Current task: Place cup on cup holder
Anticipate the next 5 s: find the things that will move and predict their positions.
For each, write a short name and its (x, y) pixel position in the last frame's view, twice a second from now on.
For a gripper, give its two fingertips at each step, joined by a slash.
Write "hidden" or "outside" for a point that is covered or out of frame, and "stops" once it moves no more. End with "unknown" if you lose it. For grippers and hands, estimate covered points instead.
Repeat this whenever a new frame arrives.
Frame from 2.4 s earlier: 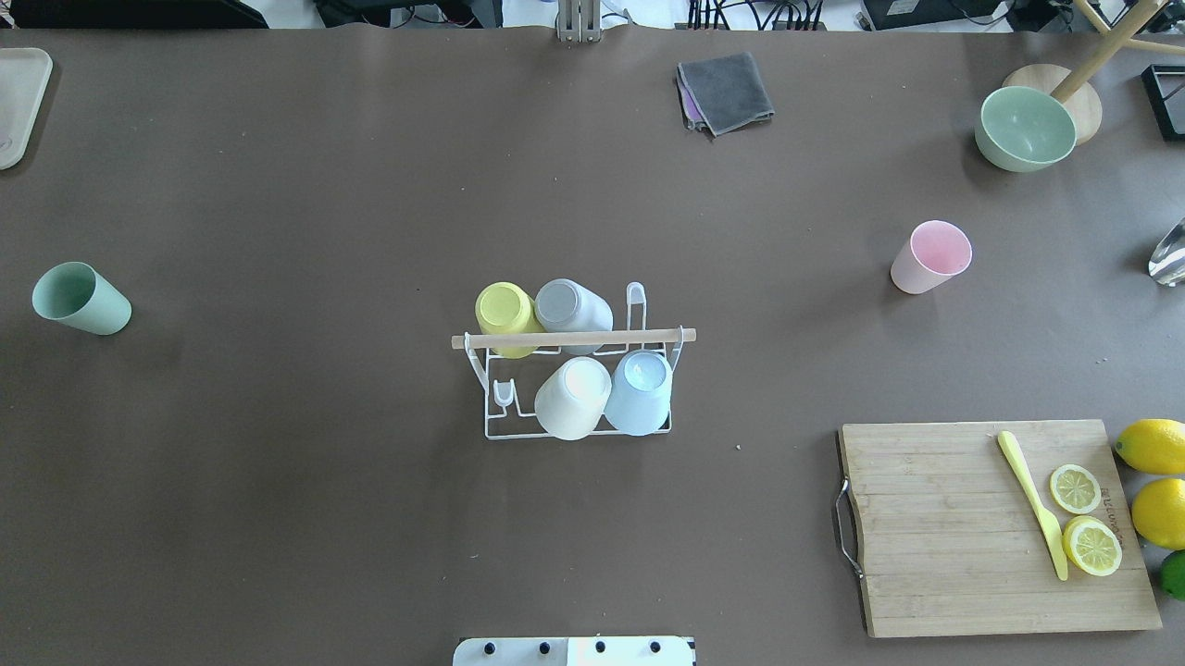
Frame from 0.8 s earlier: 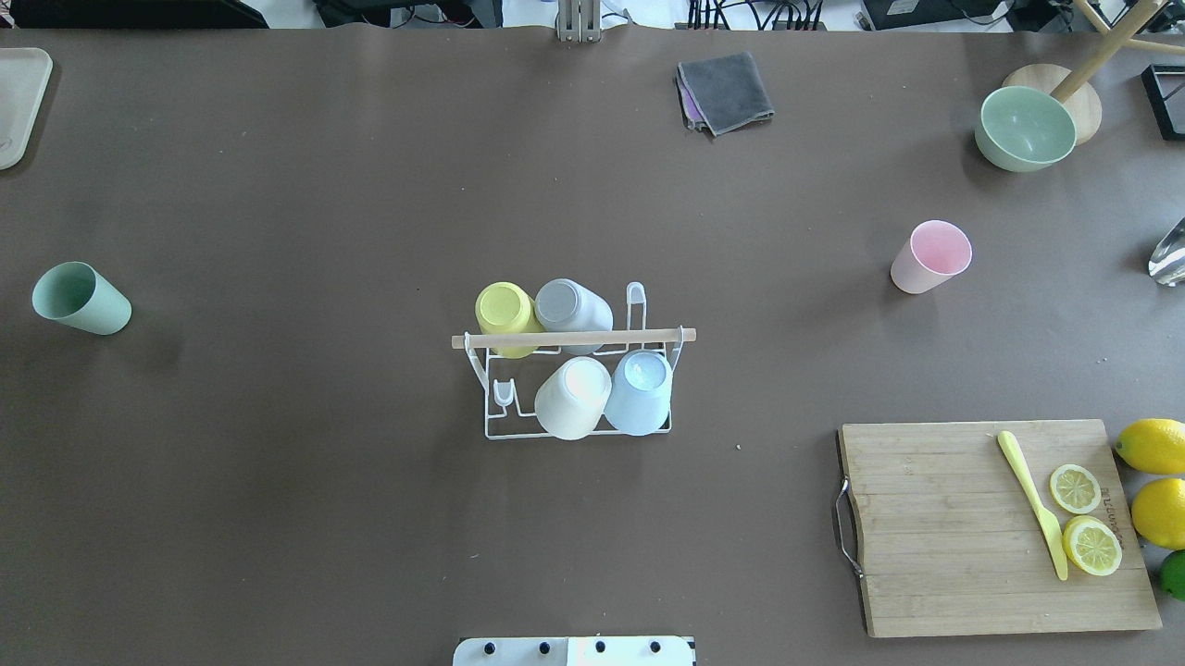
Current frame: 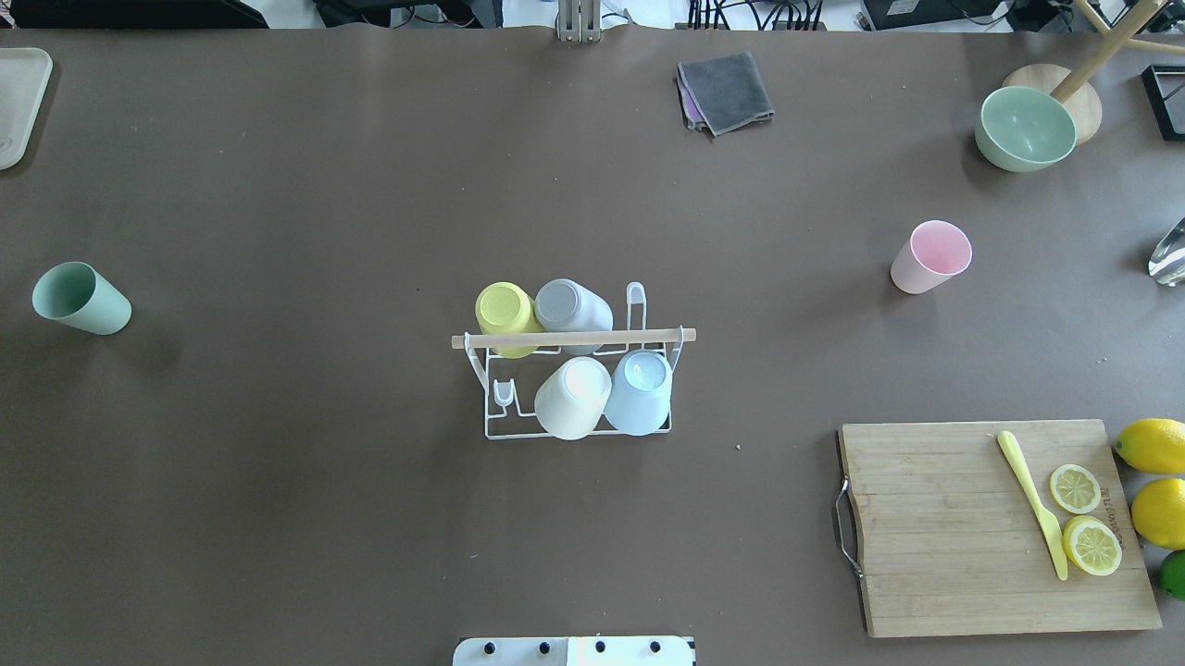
robot's left gripper: outside outside outside outside outside outside/(66, 173) (39, 209)/(111, 215) (50, 238)/(117, 239) (71, 254)/(135, 249) (53, 245)/(118, 235) (58, 249)/(123, 236)
robot's right gripper: outside outside outside (1148, 99)/(1125, 170) (1083, 121)/(1067, 189) (1038, 144)/(1027, 208) (1016, 175)/(1009, 236) (984, 205)/(982, 265) (966, 210)/(966, 270) (954, 215)/(955, 274) (940, 223)/(942, 282)

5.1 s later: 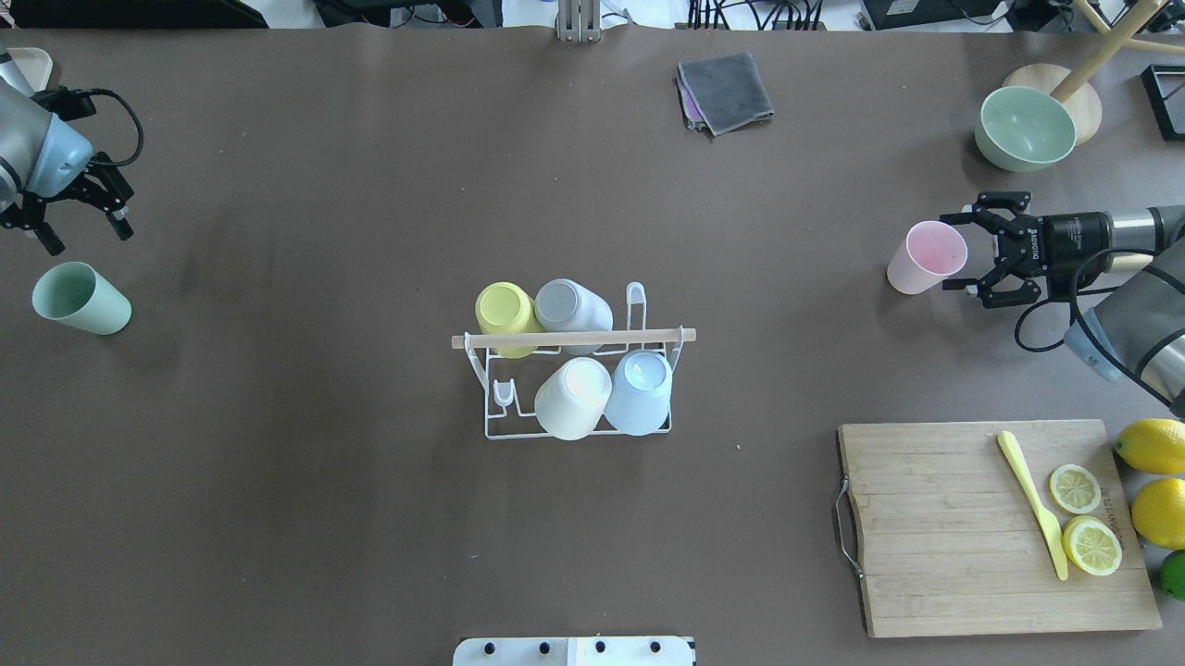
pink cup: (926, 257) (924, 259) (923, 259) (920, 258) (912, 253) (899, 240) (889, 225) (860, 202) (811, 186) (749, 171) (680, 179)
mint green cup: (82, 298) (82, 299) (82, 302) (82, 302) (82, 302) (81, 303) (80, 305) (74, 287) (51, 212) (54, 126) (55, 56)
robot's left gripper: (61, 251)/(125, 238) (75, 274)/(138, 260) (79, 295)/(142, 283) (73, 305)/(135, 293) (73, 310)/(135, 299) (75, 314)/(136, 303) (77, 327)/(132, 317) (75, 315)/(124, 306) (53, 230)/(101, 219) (72, 144)/(112, 127) (61, 53)/(100, 39)
robot's right gripper: (939, 223)/(942, 282) (929, 226)/(932, 285) (921, 231)/(925, 290) (913, 237)/(916, 284) (902, 231)/(907, 278) (889, 219)/(894, 269) (881, 201)/(885, 248) (859, 189)/(860, 218) (806, 185)/(808, 200) (746, 179)/(750, 177) (673, 188)/(681, 175)

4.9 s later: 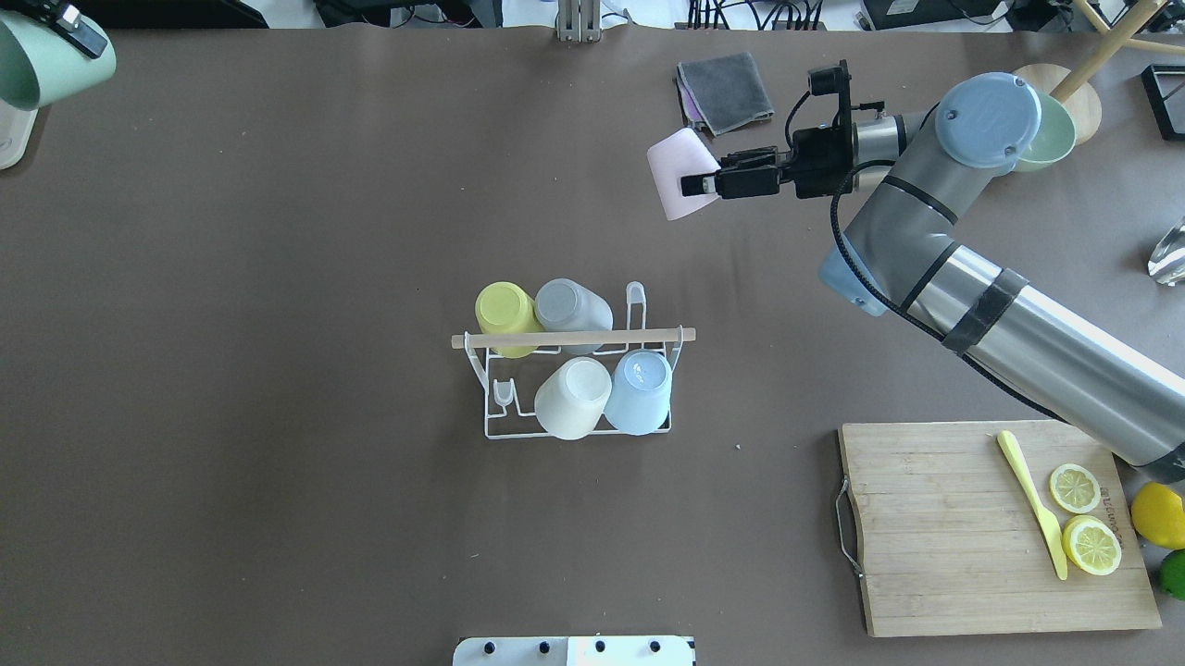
pink cup: (683, 174) (666, 205) (649, 237) (635, 263) (636, 266) (636, 269) (637, 274) (635, 296) (633, 309) stops
mint green cup: (50, 59) (77, 39) (104, 18) (142, 18) (226, 103) (310, 188) (389, 269) (432, 315) (463, 347) (476, 357) (482, 364)
robot's left gripper: (61, 66)/(100, 51) outside outside outside (281, 85)/(301, 143) (343, 195)/(362, 261) (401, 215)/(424, 276) (451, 266)/(475, 329) (474, 306)/(498, 369) (483, 312)/(508, 373) (490, 320)/(515, 380)
robot's right gripper: (683, 188)/(691, 176) (643, 221)/(653, 200) (622, 283)/(632, 250) (624, 287)/(636, 249) (612, 291)/(626, 249) (617, 296)/(631, 251) (625, 303)/(640, 256) (637, 302)/(655, 240) (707, 284)/(723, 234) (808, 295)/(824, 266) (901, 306)/(926, 294)

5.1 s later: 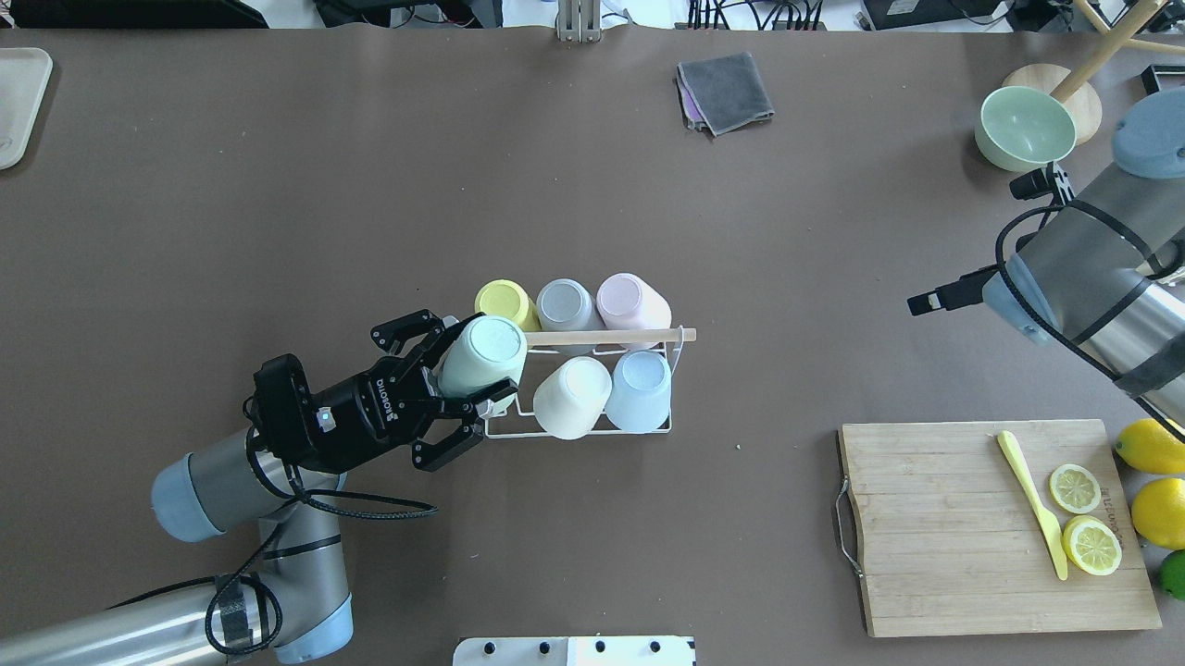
mint green cup: (483, 364) (487, 366) (488, 361) (489, 359) (504, 399) stops
robot's left gripper: (491, 321)/(516, 381) (496, 326)/(520, 386) (496, 317)/(522, 376) (498, 316)/(524, 375) (503, 315)/(529, 376) (493, 310)/(528, 392) (472, 268)/(510, 350) (462, 169)/(504, 242) (421, 96)/(472, 149) (296, 72)/(357, 109) (138, 108)/(213, 130)
robot's right gripper: (908, 308)/(935, 297) (941, 313)/(976, 305) (913, 290)/(948, 273) (877, 254)/(909, 244) (851, 219)/(880, 220) (851, 162)/(870, 173) (872, 95)/(871, 127) (912, 82)/(904, 125) (954, 109)/(957, 149) (970, 129)/(983, 171) (1036, 170)/(1049, 204)

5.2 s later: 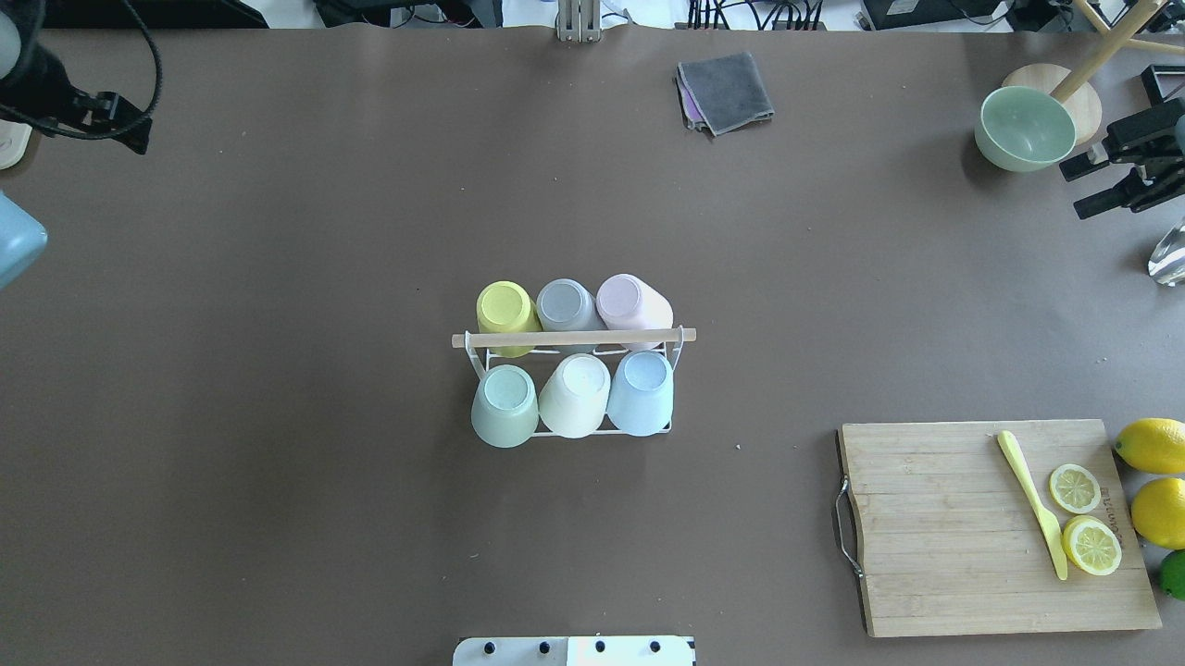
robot's left gripper: (56, 126)/(140, 144) outside outside outside outside outside outside outside stops
robot's right gripper: (1059, 177)/(1072, 211) (1066, 168)/(1085, 217) (1052, 166)/(1077, 226) (1044, 167)/(1069, 228) (1006, 165)/(1023, 220) (944, 141)/(952, 185) (950, 120)/(962, 139) (955, 114)/(970, 125) (964, 48)/(958, 100) outside/(965, 55) outside/(1002, 3)

